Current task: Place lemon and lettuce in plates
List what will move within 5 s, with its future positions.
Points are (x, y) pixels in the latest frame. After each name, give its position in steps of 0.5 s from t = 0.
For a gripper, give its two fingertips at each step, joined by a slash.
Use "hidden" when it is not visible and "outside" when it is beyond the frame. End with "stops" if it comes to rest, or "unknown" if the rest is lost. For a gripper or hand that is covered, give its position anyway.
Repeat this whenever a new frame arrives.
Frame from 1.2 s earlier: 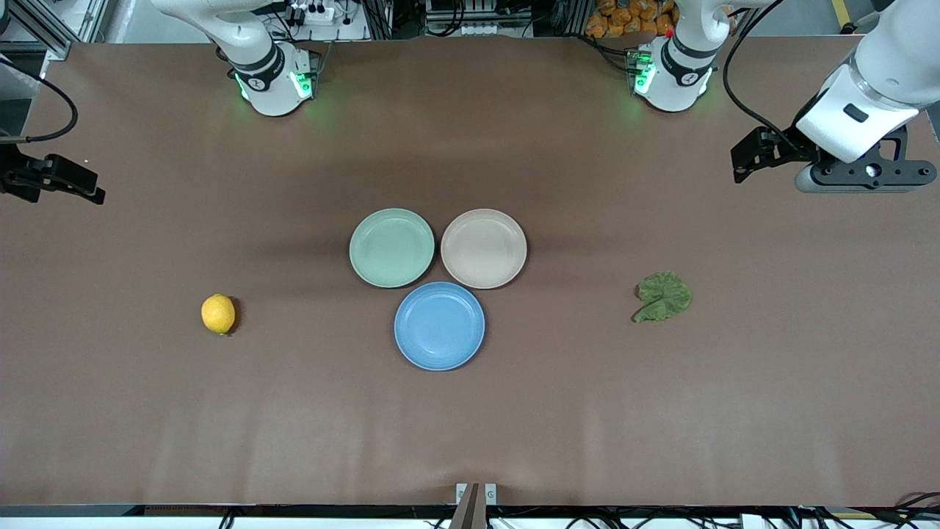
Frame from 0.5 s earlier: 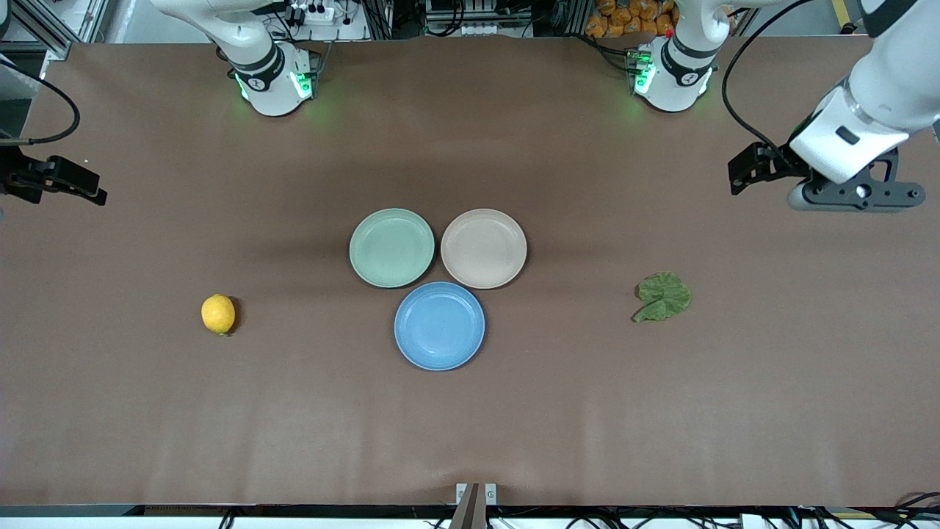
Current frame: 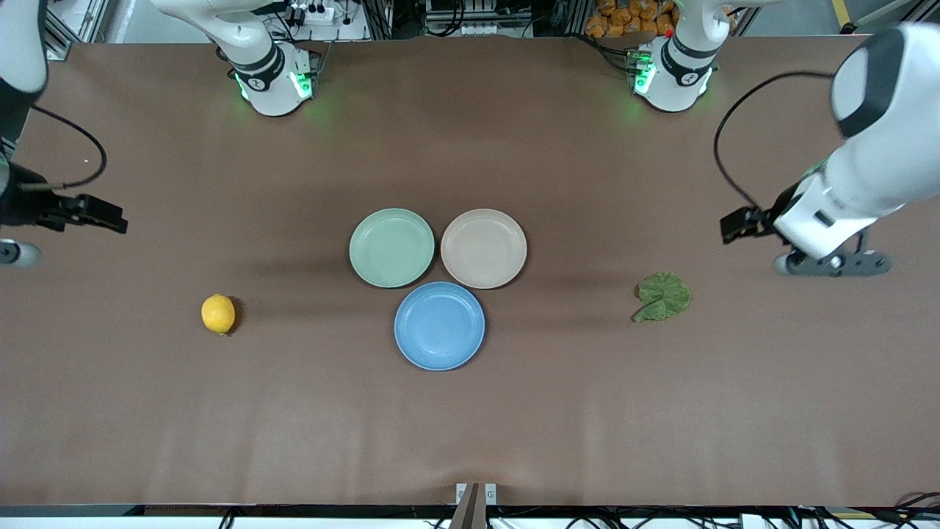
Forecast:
yellow lemon: (217, 314) (217, 314) (217, 314) (217, 315) (220, 317) (251, 318) (282, 319) (351, 318) (411, 325) (429, 328) (434, 330)
robot's left gripper: (726, 240)/(780, 240) (690, 270)/(738, 275) (673, 289)/(717, 295) (664, 294)/(705, 304) (653, 294)/(692, 305) (641, 294)/(679, 306) (648, 299)/(662, 303) (659, 307)/(660, 308) (644, 299)/(646, 299) (600, 268)/(602, 269) (547, 238)/(549, 238)
robot's right gripper: (67, 226)/(124, 227) (113, 285)/(163, 286) (171, 301)/(214, 301) (194, 302)/(233, 303) (208, 310)/(244, 310) (217, 314)/(243, 313) (258, 313)/(285, 312) (346, 310)/(372, 311) (409, 317)/(434, 321) (431, 323)/(455, 326) (422, 322)/(458, 328)

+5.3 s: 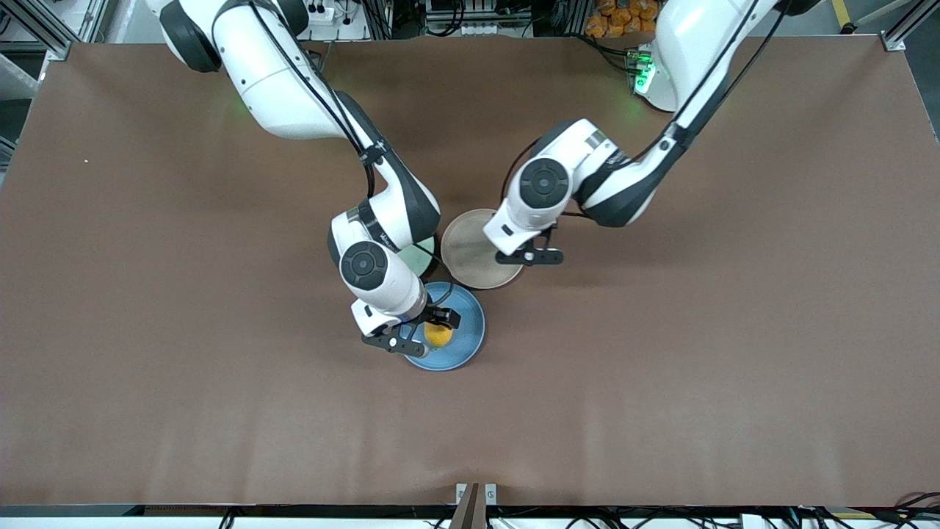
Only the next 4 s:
robot's left gripper: (518, 228)/(520, 228) (491, 222)/(492, 222) (478, 245)/(505, 243) (528, 304)/(568, 292) (591, 331)/(633, 317) (683, 332)/(728, 318) (695, 273)/(740, 259) (711, 242)/(760, 234) (743, 232)/(800, 229)
robot's right gripper: (412, 316)/(450, 324) (341, 316)/(383, 323) (232, 300)/(276, 302) (163, 276)/(208, 276) (123, 234)/(173, 233) (76, 198)/(135, 196) (46, 195)/(107, 195) stops

